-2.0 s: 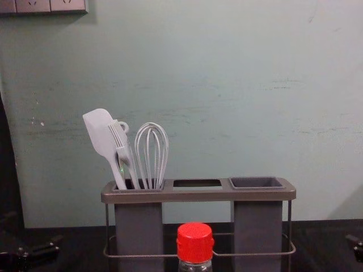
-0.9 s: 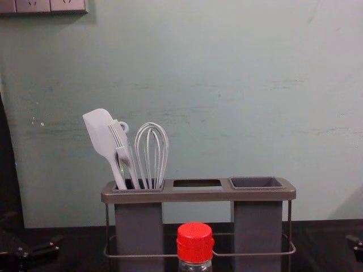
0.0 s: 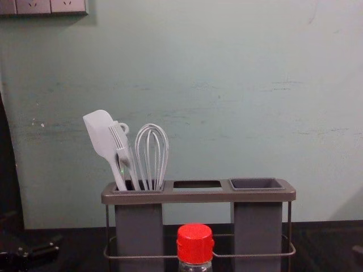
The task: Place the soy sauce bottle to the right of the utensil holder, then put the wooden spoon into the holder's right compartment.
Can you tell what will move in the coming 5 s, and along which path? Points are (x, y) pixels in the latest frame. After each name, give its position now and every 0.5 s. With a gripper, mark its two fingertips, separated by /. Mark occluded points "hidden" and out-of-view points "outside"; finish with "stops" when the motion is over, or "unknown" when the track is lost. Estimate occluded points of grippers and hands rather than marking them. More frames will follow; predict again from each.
soy sauce bottle with red cap: (195, 249) (195, 249) (195, 249) (195, 249) (195, 249) (242, 244) (300, 238) (348, 233) (348, 230) (324, 221) (318, 224)
robot's right gripper: (361, 255)/outside outside/(350, 233) outside/(257, 234) (151, 257)/(210, 227) (148, 252)/(197, 228) (168, 245)/(192, 233) (223, 206)/(247, 197) (337, 195)/(357, 189) (340, 176)/(357, 172) (305, 173)/(320, 169) (299, 178)/(314, 175)

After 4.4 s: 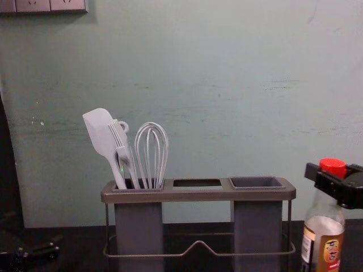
soy sauce bottle with red cap: (326, 221) (320, 223) (314, 226) (311, 227) stops
robot's right gripper: (311, 171)/(327, 167) (300, 178)/(315, 174) (300, 177)/(317, 173) (304, 138)/(341, 132) (286, 175)/(330, 160) (240, 271)/(290, 247) outside outside outside outside outside

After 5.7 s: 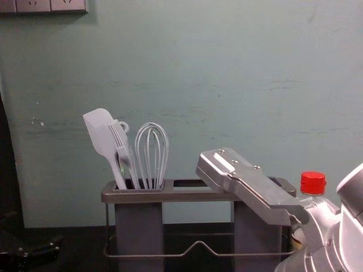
wooden spoon: hidden hidden hidden (248, 267) (294, 202) (331, 149) (335, 141) (325, 132) (287, 90) (255, 60) (246, 75)
robot's right gripper: outside outside outside outside (260, 226)/(305, 196) (287, 121)/(341, 106) (288, 118)/(342, 105) (280, 98)/(333, 85) outside outside (215, 26)/(249, 28)

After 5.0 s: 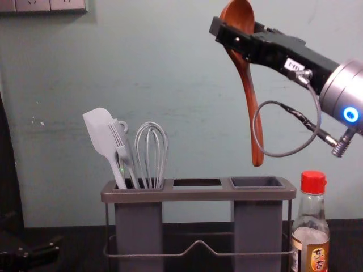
wooden spoon: (246, 75) (239, 92) (241, 120) (244, 148) (246, 156) (248, 162) (246, 162) (245, 164) (248, 175) (250, 186) (270, 188)
robot's right gripper: (215, 26)/(249, 28) (210, 44)/(244, 44) (211, 76)/(245, 75) (215, 100)/(249, 98) (219, 115)/(254, 111) (222, 117)/(257, 113) (221, 116)/(256, 112) (222, 117)/(257, 113) (221, 123)/(263, 118) (220, 114)/(264, 110) (271, 7)/(321, 2)

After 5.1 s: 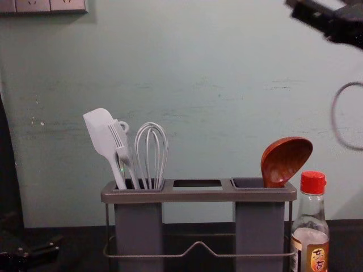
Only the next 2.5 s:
robot's right gripper: outside outside outside (362, 201)/outside (349, 220)/outside (349, 220)/outside

